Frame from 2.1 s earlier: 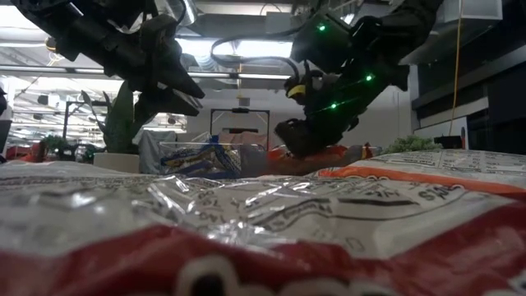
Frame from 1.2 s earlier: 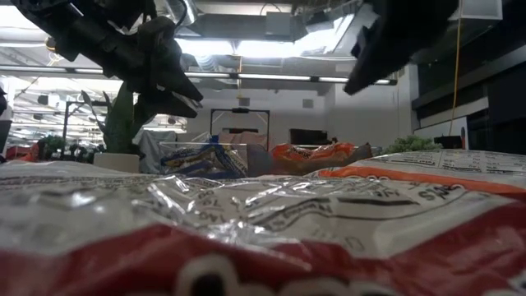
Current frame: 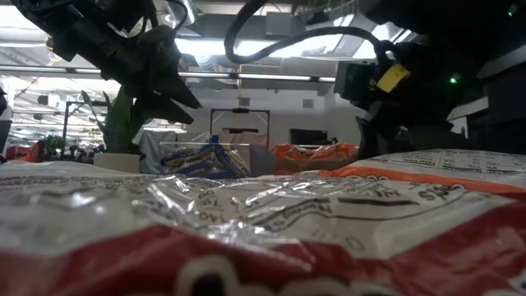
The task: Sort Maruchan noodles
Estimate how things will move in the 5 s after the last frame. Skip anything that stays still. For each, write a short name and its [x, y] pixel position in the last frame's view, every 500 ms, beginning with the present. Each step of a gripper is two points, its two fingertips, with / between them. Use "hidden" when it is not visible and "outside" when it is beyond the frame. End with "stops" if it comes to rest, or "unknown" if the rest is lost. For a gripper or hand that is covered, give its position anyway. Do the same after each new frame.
orange Maruchan noodle packet: hidden [344, 153] [307, 111] [278, 86] [276, 121] [278, 132] [269, 146] stops
robot's right gripper: [368, 206]/[360, 194] [339, 147]/[339, 147] [274, 52]/[274, 52] [285, 70]/[285, 70] [281, 101]/[281, 101] [287, 112]/[287, 112] [279, 106]/[284, 114] [250, 74]/[254, 83] [268, 121]/[269, 122] [266, 144]/[266, 144] [269, 162]/[269, 162]

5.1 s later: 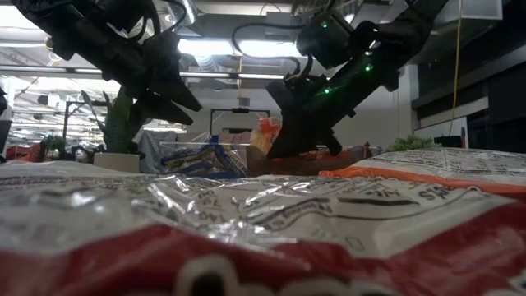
orange Maruchan noodle packet: [440, 178] [440, 178] [440, 178] [440, 178] [440, 178] [440, 178] [440, 178] [433, 180] [422, 183] [422, 183] [407, 182]
robot's left gripper: [193, 122]/[200, 109] [194, 121]/[201, 109] [194, 121]/[200, 108] [193, 122]/[200, 109] [193, 122]/[199, 109] [193, 121]/[198, 107] [192, 122]/[198, 108] [189, 123]/[194, 109] [189, 123]/[195, 109] [189, 122]/[193, 108] [201, 102]/[203, 80]
robot's right gripper: [270, 163]/[270, 163] [256, 127]/[256, 127] [280, 131]/[280, 131] [274, 149]/[274, 149] [270, 134]/[270, 134] [351, 45]/[351, 46] outside/[428, 54] [457, 161]/[437, 190] [380, 146]/[391, 161] [474, 75]/[508, 82] [512, 163]/outside

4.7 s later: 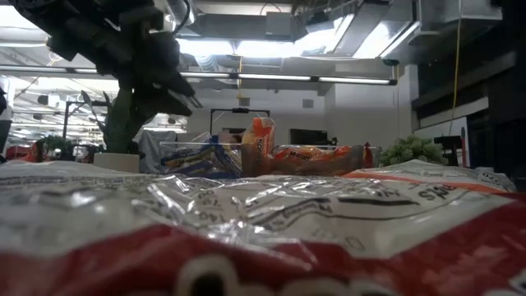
orange Maruchan noodle packet: [422, 183] [397, 181] [367, 180] [329, 179] [308, 179] [290, 179] [279, 178] [277, 173] [274, 142] [296, 118] [316, 117]
robot's left gripper: [191, 112]/[194, 94] [207, 113]/[209, 91] [220, 130]/[223, 107] [227, 152]/[230, 130] [231, 150]/[235, 129] [228, 160]/[232, 140] [234, 188]/[240, 168] [240, 194]/[246, 174] [227, 134]/[230, 104] [232, 55]/[230, 25] [236, 63]/[235, 34]
robot's right gripper: [522, 94]/outside [474, 184]/outside [393, 172]/[452, 210] [364, 171]/[414, 205] [321, 177]/[364, 206] [291, 177]/[330, 207] [285, 172]/[323, 203] [284, 181]/[310, 204] [287, 147]/[298, 160] [319, 106]/[325, 112] [321, 99]/[325, 102]

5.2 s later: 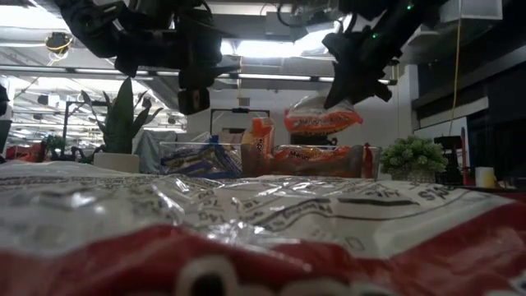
orange Maruchan noodle packet: [322, 117] [318, 126] [313, 136] [313, 139] stops
robot's left gripper: [237, 65]/[237, 37] [240, 72]/[241, 47] [240, 73]/[241, 48] [240, 73]/[240, 47] [241, 75]/[241, 49] [242, 80]/[244, 56] [126, 48]/[117, 11] outside outside outside [216, 204]/[232, 186]
robot's right gripper: [325, 109]/[330, 112] [319, 128]/[324, 132] [311, 121]/[323, 132] [304, 79]/[315, 89] [302, 122]/[309, 128] [300, 134]/[306, 139] [298, 46]/[302, 56] [301, 53]/[305, 66] [314, 50]/[315, 66] [315, 50]/[317, 67] [312, 59]/[316, 73]

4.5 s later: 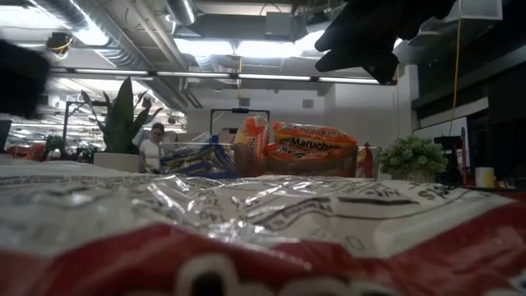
red Maruchan noodle packet: hidden hidden hidden [271, 183] [284, 180] [288, 174] [289, 169] [288, 164] [245, 53] [290, 84] [316, 114]
robot's left gripper: outside [216, 204]/[232, 186] [239, 136]/[251, 114] [212, 180]/[226, 170] [195, 212]/[209, 205] [192, 214]/[206, 208] [196, 212]/[211, 205] [189, 177]/[202, 163] [178, 65]/[187, 43] [173, 49]/[180, 29] [164, 61]/[171, 44]
robot's right gripper: [315, 50]/[317, 67] [312, 59]/[316, 73] [332, 96]/[340, 106] [332, 103]/[342, 112] [306, 137]/[330, 159] [275, 172]/[316, 206] [253, 162]/[285, 203] [263, 173]/[272, 186] [248, 45]/[252, 60] [286, 87]/[290, 94] [308, 125]/[313, 130]

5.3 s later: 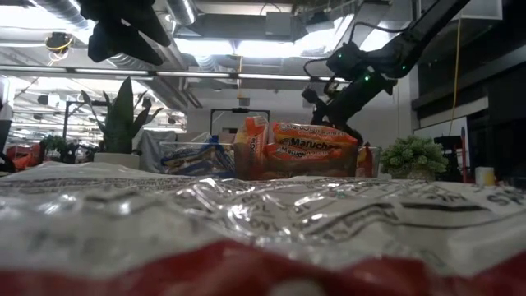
red roast beef Maruchan noodle packet: [270, 241] [270, 241] [270, 241] [270, 241] [270, 241] [270, 241] [267, 237] [270, 228] [292, 207] [306, 197] [316, 195]
robot's left gripper: [162, 63]/[169, 46] [162, 63]/[169, 46] [158, 66]/[165, 49] [160, 67]/[168, 51] [169, 55]/[175, 36] [215, 80]/[205, 39] [252, 149]/[226, 89] [204, 241]/[186, 243] [230, 239]/[231, 232] [245, 233]/[252, 224] [257, 228]/[266, 219]
robot's right gripper: [303, 138]/[308, 143] [299, 139]/[309, 147] [306, 108]/[319, 112] [310, 146]/[322, 149] [303, 116]/[314, 122] [320, 47]/[329, 57] [327, 38]/[334, 49] [349, 42]/[357, 54] [407, 29]/[418, 61] [407, 63]/[428, 121] [372, 131]/[405, 195]

